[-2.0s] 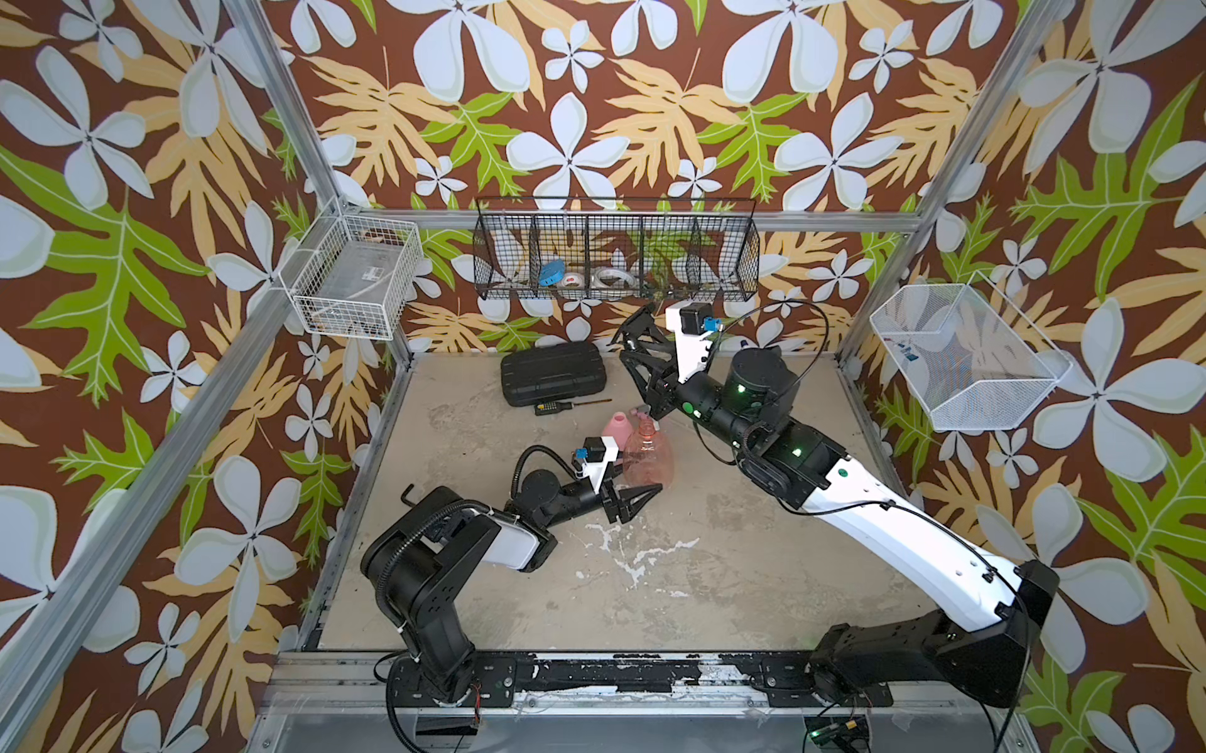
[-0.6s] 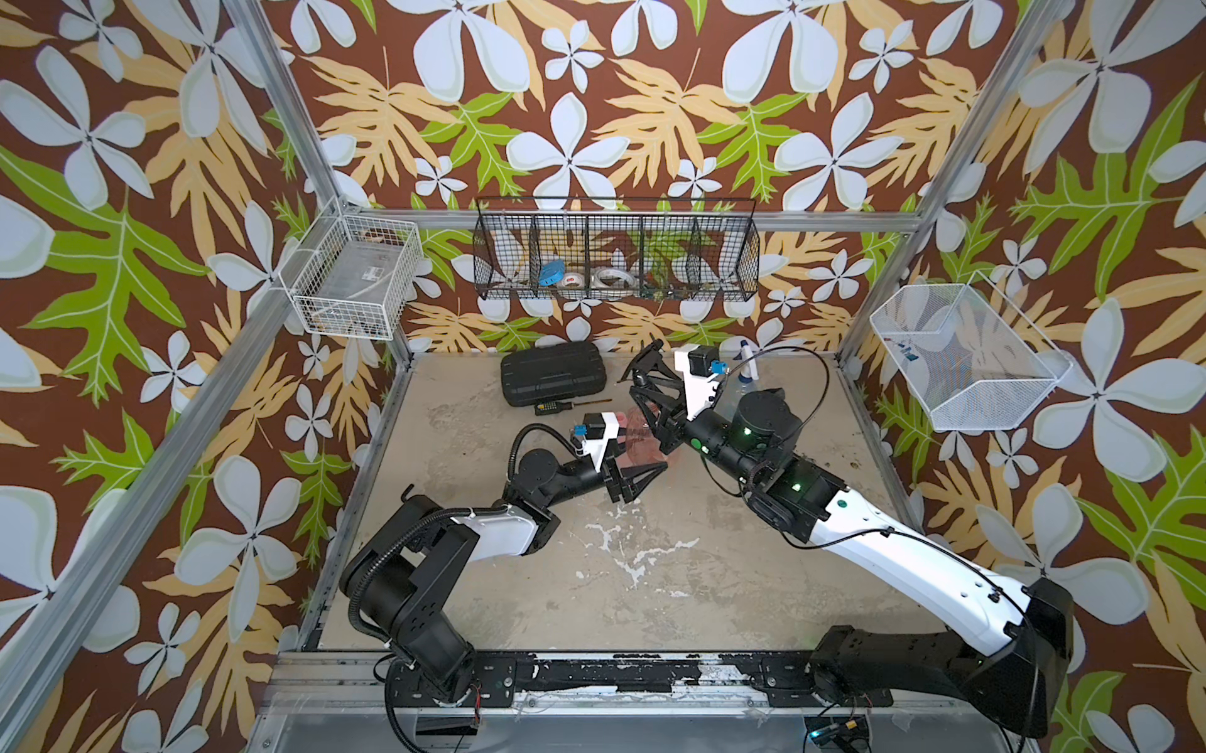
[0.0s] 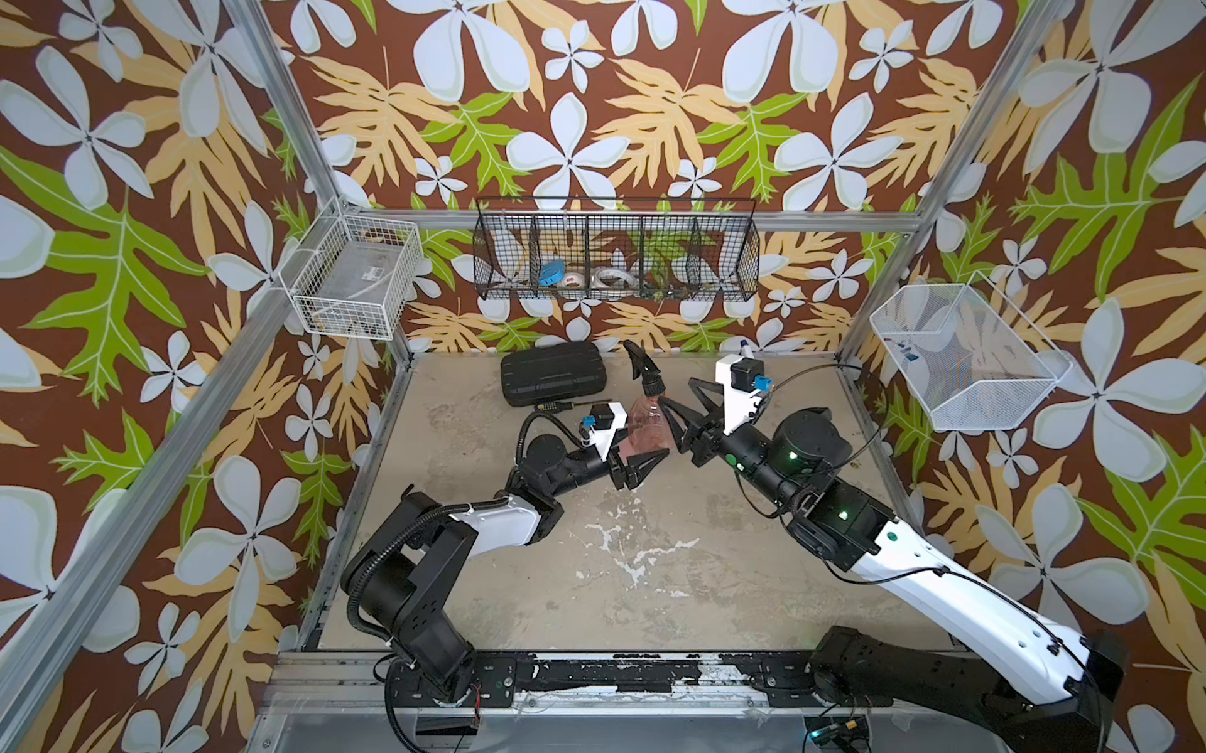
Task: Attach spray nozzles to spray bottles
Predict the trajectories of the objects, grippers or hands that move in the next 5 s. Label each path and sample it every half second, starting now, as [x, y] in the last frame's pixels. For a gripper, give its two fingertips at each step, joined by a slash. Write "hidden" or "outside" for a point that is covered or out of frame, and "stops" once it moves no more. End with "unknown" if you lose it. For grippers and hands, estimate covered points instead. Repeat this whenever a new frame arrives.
translucent pink spray bottle: [646, 429] [640, 427] [638, 425] [641, 430] [647, 434] [651, 433] [651, 422] [646, 414] [638, 407] stops
black spray nozzle: [643, 367] [635, 367] [631, 367] [640, 369] [652, 372] [660, 368] [660, 357] [663, 349] [653, 343] [640, 340] [628, 342]
robot's left gripper: [649, 421]/[667, 450] [632, 417]/[656, 444] [634, 419]/[658, 445] [637, 423]/[660, 449] [648, 434]/[665, 462] [656, 434]/[668, 463] [647, 419]/[665, 447] [640, 406]/[668, 429] [630, 398]/[660, 421] [627, 397]/[657, 419] [618, 398]/[651, 415]
robot's right gripper: [660, 397]/[689, 381] [630, 360]/[665, 345] [621, 366]/[648, 353] [629, 357]/[636, 354] [652, 368]/[659, 365] [663, 367]/[669, 363] [657, 355]/[664, 353] [658, 346]/[666, 345] [645, 361]/[681, 349] [641, 347]/[685, 335] [610, 334]/[655, 327]

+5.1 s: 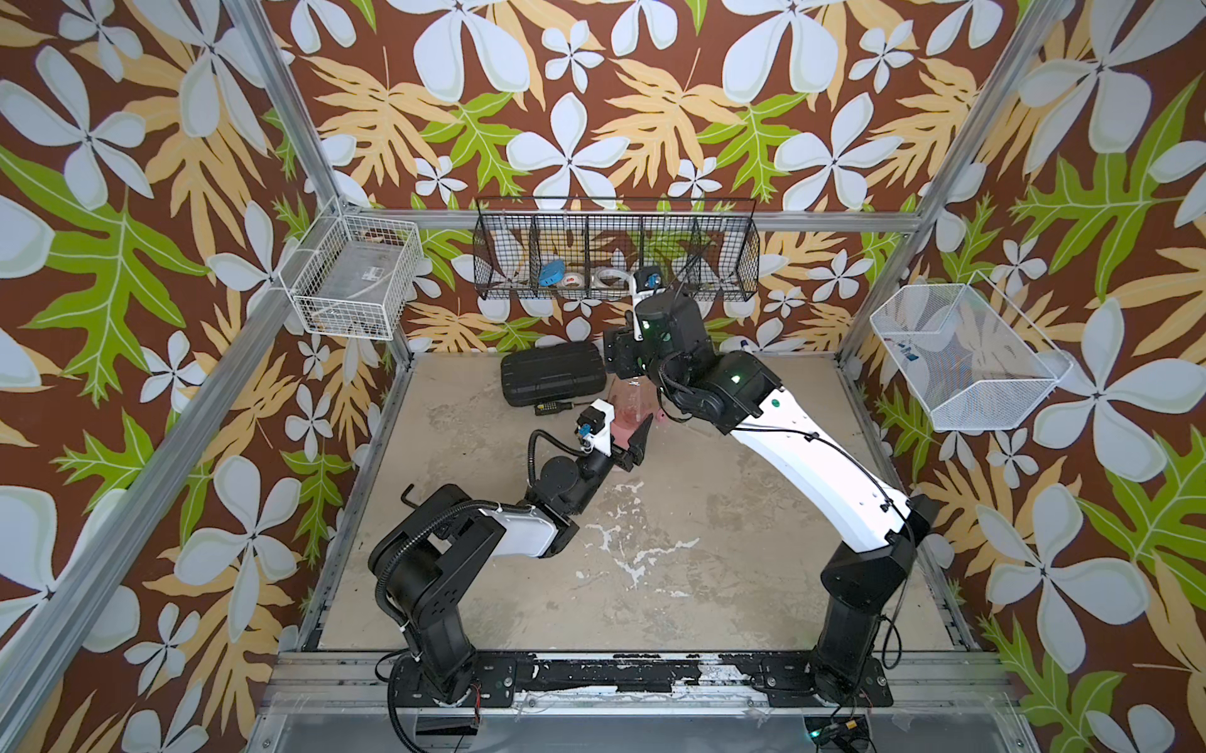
black spray nozzle: [626, 343] [628, 341] [636, 343] [644, 347] [642, 350] [646, 351] [661, 341] [654, 335] [644, 346] stops
robot's left gripper: [618, 399]/[651, 416] [615, 398]/[650, 414] [615, 401]/[649, 418] [623, 411]/[654, 433] [634, 420]/[654, 448] [641, 419]/[659, 446] [643, 404]/[663, 431] [626, 391]/[657, 413] [623, 401]/[654, 421] stops
robot's right gripper: [606, 334]/[651, 326] [622, 329]/[638, 327] [626, 332]/[639, 331] [639, 341]/[650, 338] [635, 349]/[644, 343] [637, 349]/[646, 343] [652, 339]/[663, 336] [640, 330]/[653, 330] [636, 342]/[648, 341] [632, 343]/[646, 341] [628, 359]/[658, 351]

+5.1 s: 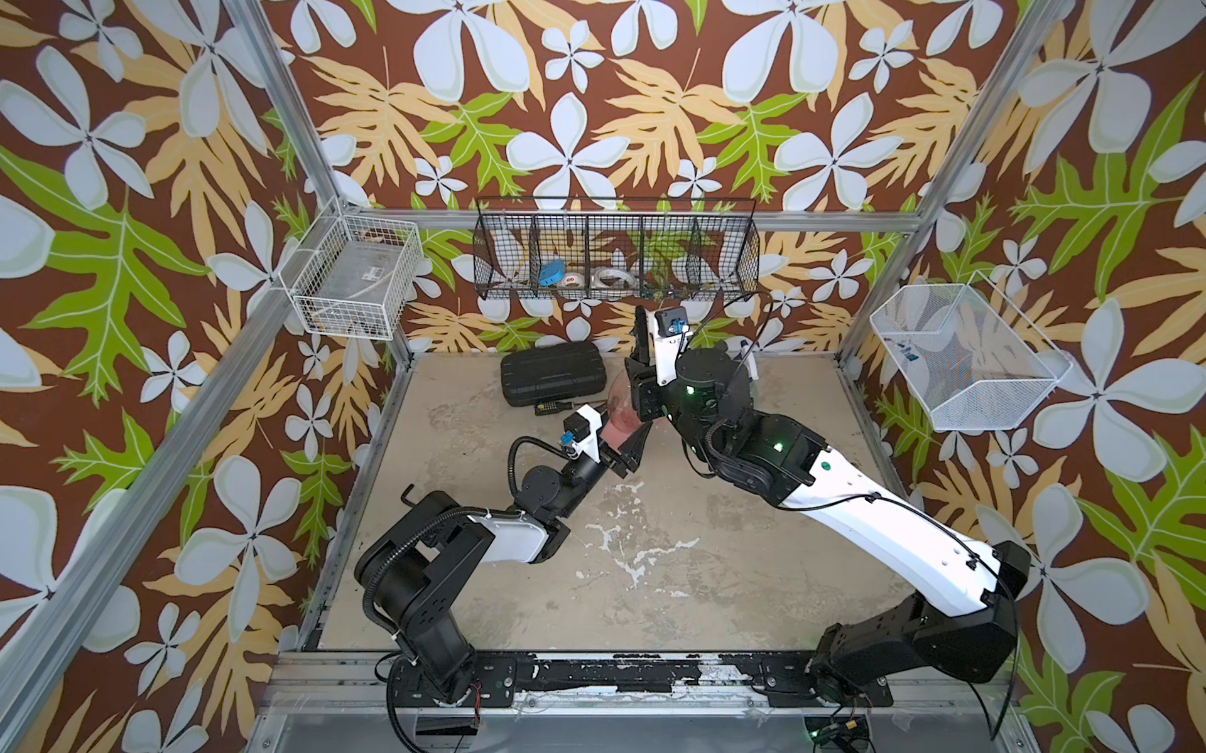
robot's right gripper: [627, 360]/[660, 351] [641, 398]/[678, 380] [656, 370]/[685, 351] [590, 373]/[616, 354] [659, 347]/[693, 326] [622, 391]/[649, 366] [661, 375]/[685, 360] [651, 381]/[658, 375] [630, 378]/[644, 367] [620, 371]/[635, 360] [623, 366]/[634, 358]

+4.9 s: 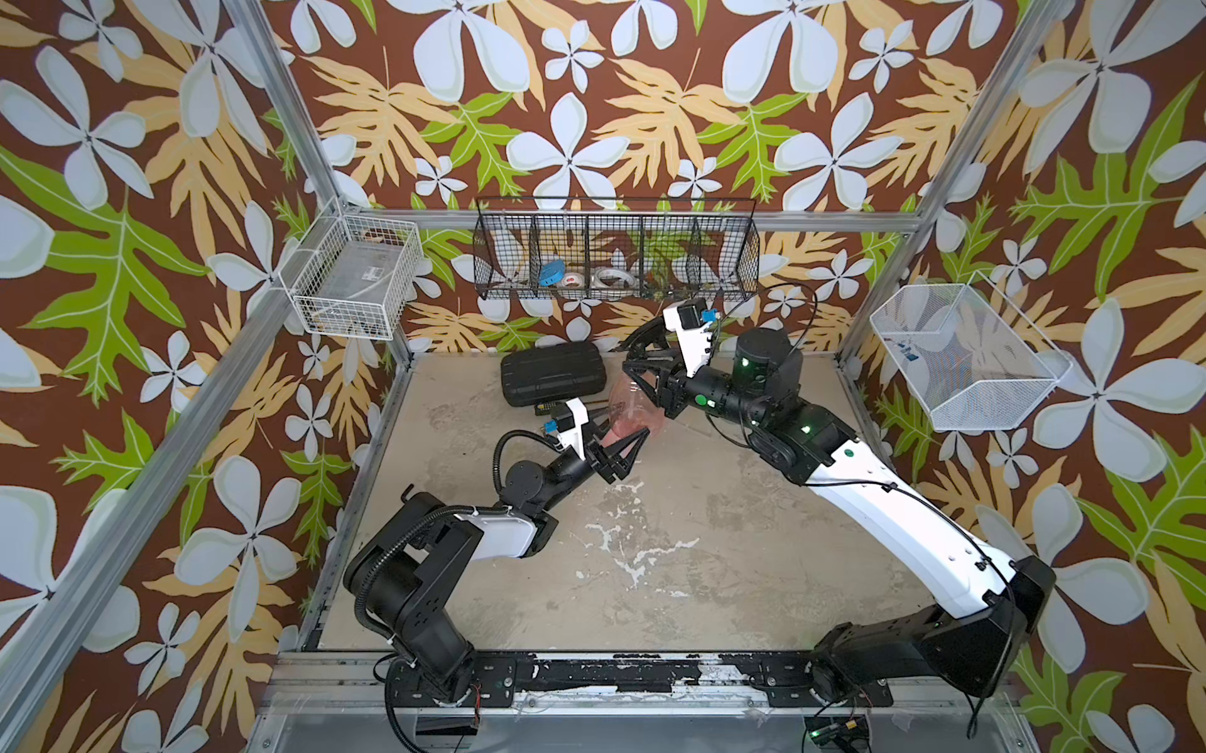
translucent pink spray bottle: [633, 407] [632, 406] [630, 404] [627, 403] [625, 398] [622, 392] stops
black spray nozzle: [643, 341] [643, 341] [644, 342] [644, 343] [640, 338] [636, 334] [623, 333] stops
robot's left gripper: [625, 405]/[646, 430] [624, 396]/[648, 418] [621, 392]/[649, 410] [620, 397]/[650, 415] [611, 396]/[638, 416] [616, 400]/[641, 422] [600, 395]/[631, 410] stops
robot's right gripper: [623, 366]/[635, 358] [628, 356]/[641, 348] [630, 347]/[647, 344] [632, 352]/[650, 350] [666, 362]/[696, 347] [658, 341]/[685, 334] [613, 325]/[657, 326] [586, 330]/[631, 327] [596, 321]/[624, 320] [600, 325]/[616, 324] [608, 323]/[613, 322]

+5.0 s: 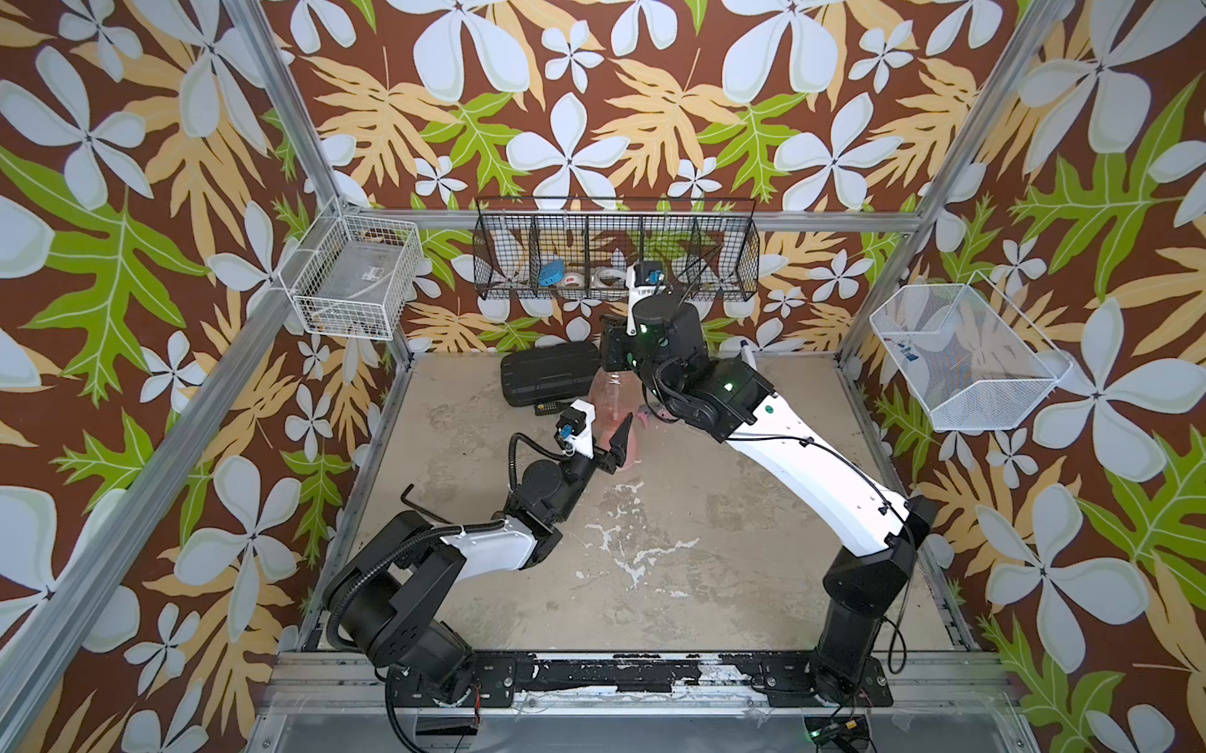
black spray nozzle: [616, 335] [620, 339] [627, 336] [633, 332] stops
robot's left gripper: [595, 400]/[630, 414] [602, 403]/[636, 421] [614, 412]/[640, 435] [623, 409]/[640, 433] [618, 397]/[638, 422] [607, 391]/[632, 413] [605, 389]/[633, 412] [600, 389]/[634, 407] [595, 391]/[632, 406] [596, 394]/[633, 410] [621, 398]/[649, 424]
robot's right gripper: [608, 323]/[613, 322] [617, 330]/[623, 328] [630, 338]/[636, 335] [644, 341]/[650, 339] [637, 331]/[643, 329] [626, 343]/[639, 338] [617, 354]/[652, 341] [617, 335]/[662, 330] [605, 327]/[637, 326] [619, 330]/[635, 329] [622, 339]/[636, 332]

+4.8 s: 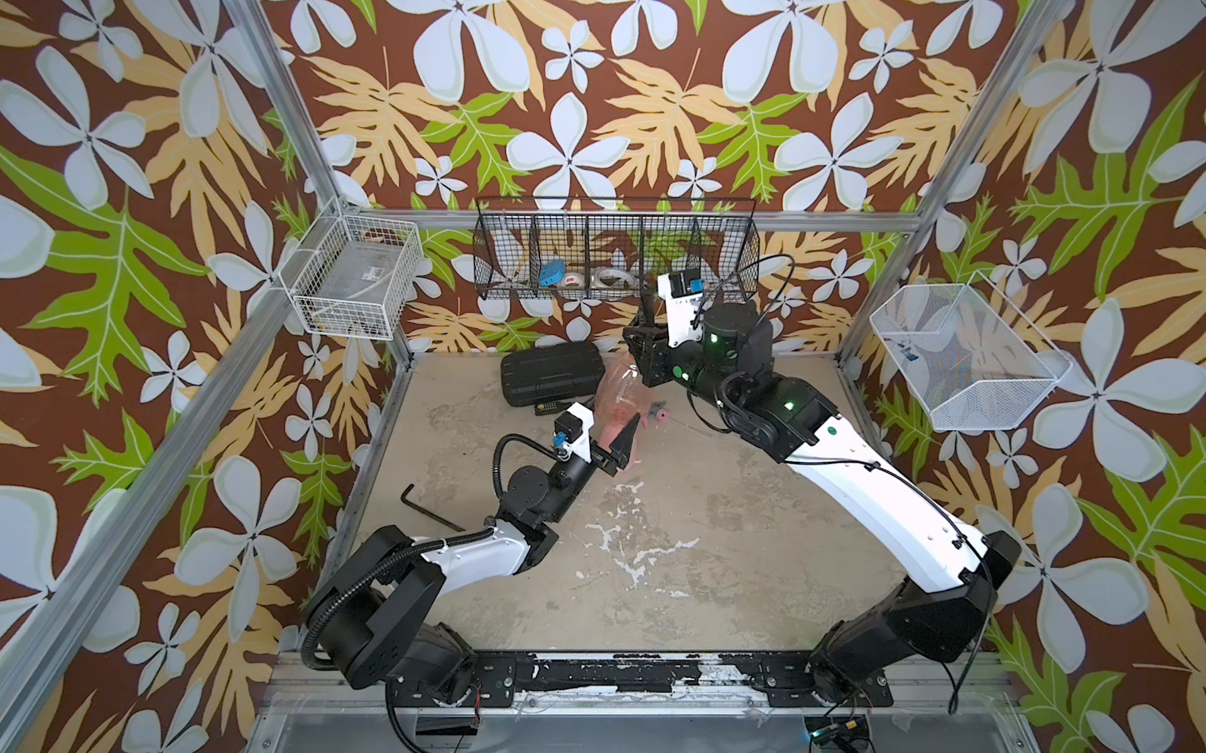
translucent pink spray bottle: [622, 395] [637, 409] [641, 412] [636, 404] [627, 397] [626, 398] [631, 400] [644, 407] stops
robot's left gripper: [606, 396]/[640, 417] [636, 405]/[655, 434] [639, 412]/[655, 441] [634, 404]/[653, 431] [619, 387]/[649, 408] [616, 389]/[650, 407] [615, 379]/[647, 401] [635, 402]/[656, 433] stops
robot's right gripper: [624, 332]/[639, 329] [617, 348]/[628, 337] [620, 357]/[631, 346] [628, 350]/[640, 340] [625, 339]/[642, 335] [636, 338]/[654, 340] [627, 380]/[665, 360] [658, 353]/[673, 340] [649, 372]/[660, 355] [638, 377]/[648, 359] [639, 366]/[647, 356]

